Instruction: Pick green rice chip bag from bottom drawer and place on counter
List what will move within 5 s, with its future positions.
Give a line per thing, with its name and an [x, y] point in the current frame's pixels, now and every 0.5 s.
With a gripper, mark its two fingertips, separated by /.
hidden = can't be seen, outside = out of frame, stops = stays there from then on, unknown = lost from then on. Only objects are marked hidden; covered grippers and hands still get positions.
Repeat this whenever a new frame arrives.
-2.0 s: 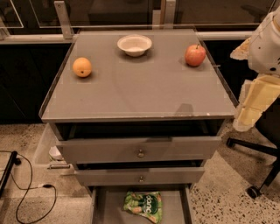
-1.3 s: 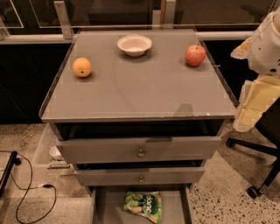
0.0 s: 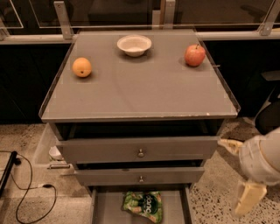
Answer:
robot gripper: [218, 142]/[236, 214] [214, 153]/[231, 221] [209, 160]/[225, 222] [202, 171]/[212, 222] [198, 177]/[205, 222] [195, 179]/[200, 222] [194, 180]/[197, 222] [185, 181]/[184, 222] [177, 183]/[175, 222] [171, 184]/[168, 222] [165, 186]/[161, 222]

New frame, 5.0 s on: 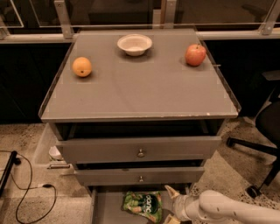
robot gripper: [165, 186]/[161, 222] [161, 188]/[157, 222] [159, 188]/[154, 222] [157, 189]/[151, 222] [155, 189]/[147, 222] [152, 189]/[144, 222] [152, 190]/[144, 222] [148, 194]/[143, 218] [147, 198]/[143, 214] [146, 198]/[142, 212] [146, 199]/[142, 211]

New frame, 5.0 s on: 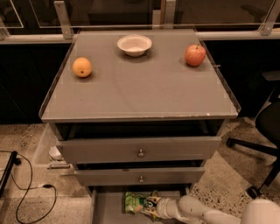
green rice chip bag: [143, 204] [145, 209] [151, 213] [161, 206] [165, 202] [167, 198] [169, 195] [172, 187] [177, 175] [181, 162] [186, 148]
robot gripper: [146, 199]/[142, 211] [150, 202]/[148, 213] [157, 205]/[154, 215] [167, 200]/[165, 211] [172, 196]/[171, 207] [174, 192]/[173, 204] [177, 189]/[176, 201] [180, 180]/[179, 193] [185, 167]/[185, 182] [190, 153]/[193, 169] [196, 138]/[200, 156]

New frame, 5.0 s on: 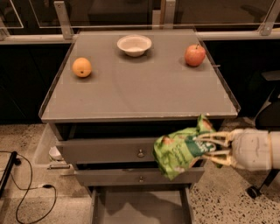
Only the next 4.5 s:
green rice chip bag: [186, 148] [192, 117] [192, 102] [187, 95] [177, 82] [172, 79] [171, 78] [171, 79] [171, 79] [173, 76]
robot gripper: [196, 138]/[200, 156] [202, 106]/[207, 125] [203, 90]/[207, 109] [197, 82]/[201, 99] [185, 68]/[187, 83] [180, 66]/[181, 79] [180, 66]/[179, 79] [180, 66]/[179, 80] [180, 67]/[179, 81] [186, 52]/[182, 98]

